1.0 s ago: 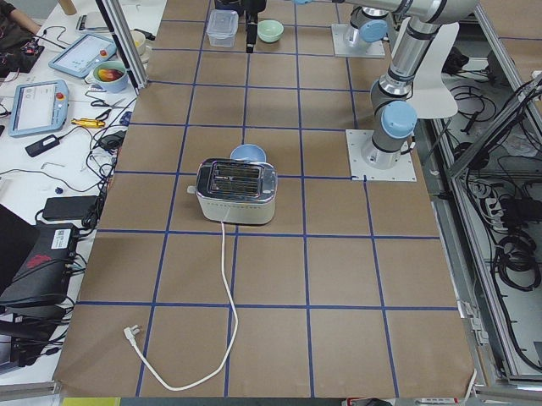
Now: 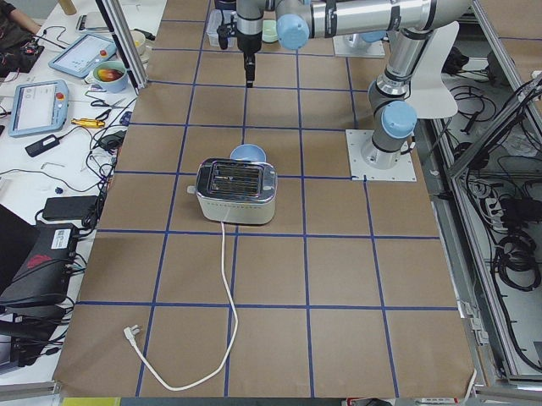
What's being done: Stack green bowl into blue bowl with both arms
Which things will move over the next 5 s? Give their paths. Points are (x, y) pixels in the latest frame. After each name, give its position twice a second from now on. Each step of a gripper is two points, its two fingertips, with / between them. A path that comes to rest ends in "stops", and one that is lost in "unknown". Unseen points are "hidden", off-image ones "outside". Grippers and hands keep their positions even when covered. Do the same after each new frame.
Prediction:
blue bowl: (248, 157) (248, 157) (248, 157) (247, 148) (244, 135) (242, 123) (243, 100) (244, 83) stops
right gripper: (250, 87)/(250, 82) (257, 131)/(258, 126) (255, 145)/(256, 140) (252, 138)/(252, 134) (248, 125)/(249, 121) (244, 113)/(245, 109) (243, 90)/(243, 87) (241, 73)/(241, 70) (238, 75)/(238, 71) (235, 76)/(235, 72) (239, 71)/(240, 66)

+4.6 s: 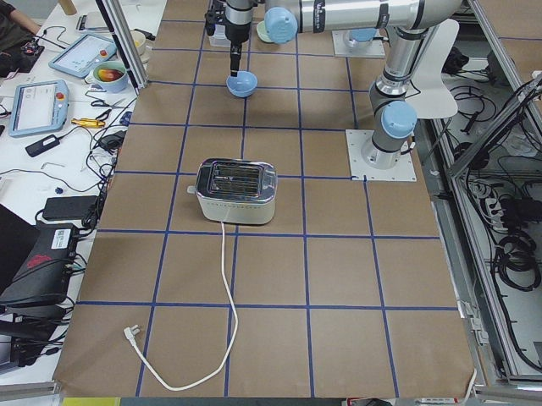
green bowl: (270, 30) (270, 30) (270, 30) (264, 33) (244, 39) (240, 54) (241, 72) (241, 78) stops
right gripper: (234, 77)/(235, 72) (241, 68)/(242, 64) (248, 60)/(249, 56) stops
left gripper: outside outside (273, 24)/(273, 20) (264, 26)/(264, 23) (248, 31)/(248, 28) (245, 46)/(245, 42) (245, 63)/(245, 60) (239, 54)/(240, 50) (231, 34)/(232, 29) outside outside

